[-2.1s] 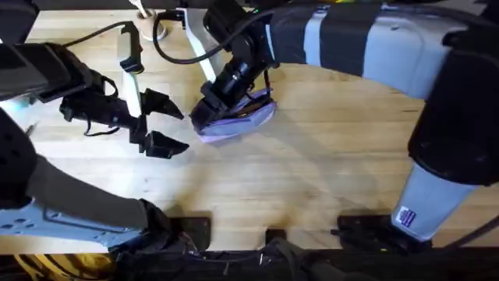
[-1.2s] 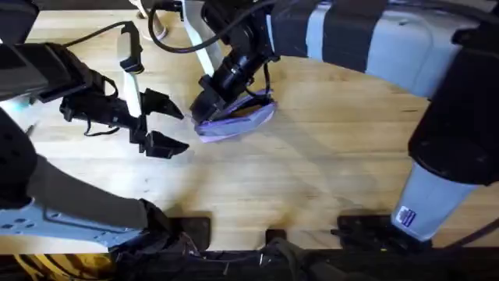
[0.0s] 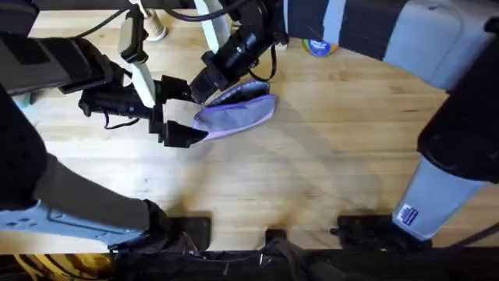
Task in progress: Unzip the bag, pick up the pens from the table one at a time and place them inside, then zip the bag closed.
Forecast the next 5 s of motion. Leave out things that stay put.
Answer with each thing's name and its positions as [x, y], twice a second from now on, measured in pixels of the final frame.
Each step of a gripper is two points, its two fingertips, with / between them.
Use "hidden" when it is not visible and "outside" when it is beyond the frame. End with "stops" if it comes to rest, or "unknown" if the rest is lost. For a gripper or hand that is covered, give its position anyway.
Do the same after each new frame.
robot's left gripper: [203, 102]/[208, 129] [207, 112]/[207, 112] [209, 109]/[209, 109] [208, 111]/[208, 112] [208, 111]/[208, 112] [206, 98]/[211, 126] [189, 98]/[196, 124] [153, 83]/[164, 110] stops
robot's right gripper: [197, 98]/[197, 98] [204, 96]/[204, 96] [241, 77]/[241, 77] [284, 57]/[284, 57] [249, 28]/[277, 33] [227, 44]/[257, 43] [222, 78]/[250, 73] [214, 93]/[242, 87] [208, 111]/[234, 103] [217, 108]/[225, 106] [223, 109]/[223, 109]

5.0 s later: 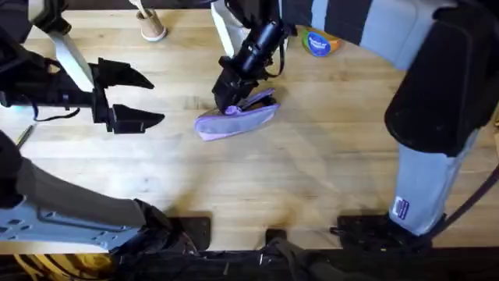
robot's left gripper: [153, 85]/[164, 111] [153, 85]/[164, 111] [179, 92]/[185, 119] [213, 96]/[214, 127] [218, 112]/[218, 112] [218, 112]/[218, 112] [218, 112]/[218, 112] [218, 112]/[218, 112] [218, 112]/[218, 112] [218, 110]/[218, 114] [215, 103]/[217, 130]
robot's right gripper: [223, 109]/[223, 109] [220, 93]/[220, 93] [225, 83]/[225, 83] [231, 81]/[231, 81] [233, 82]/[233, 82] [282, 52]/[282, 52] [250, 56]/[275, 60] [265, 48]/[299, 36] [290, 61]/[325, 46] [286, 71]/[322, 63] [235, 66]/[270, 60]

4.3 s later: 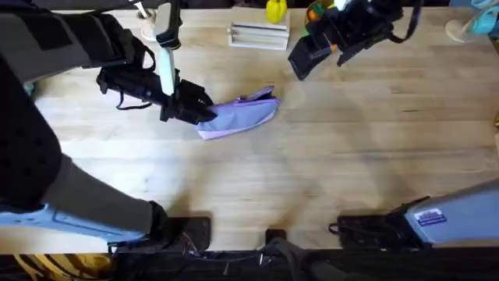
robot's left gripper: [218, 112]/[218, 112] [217, 99]/[219, 127] [184, 80]/[189, 106] [150, 66]/[159, 94] [149, 63]/[158, 94] [149, 63]/[158, 94] [149, 63]/[158, 94] [151, 65]/[159, 95] [202, 90]/[204, 120] [221, 102]/[222, 113] [221, 107]/[221, 107]
robot's right gripper: [301, 74]/[337, 60] [249, 73]/[284, 67] [221, 74]/[255, 66] [220, 100]/[251, 94] [214, 108]/[245, 101] [215, 111]/[233, 107] [222, 113]/[223, 113] [226, 108]/[226, 108] [237, 81]/[237, 81] [238, 80]/[238, 80] [270, 75]/[270, 75]

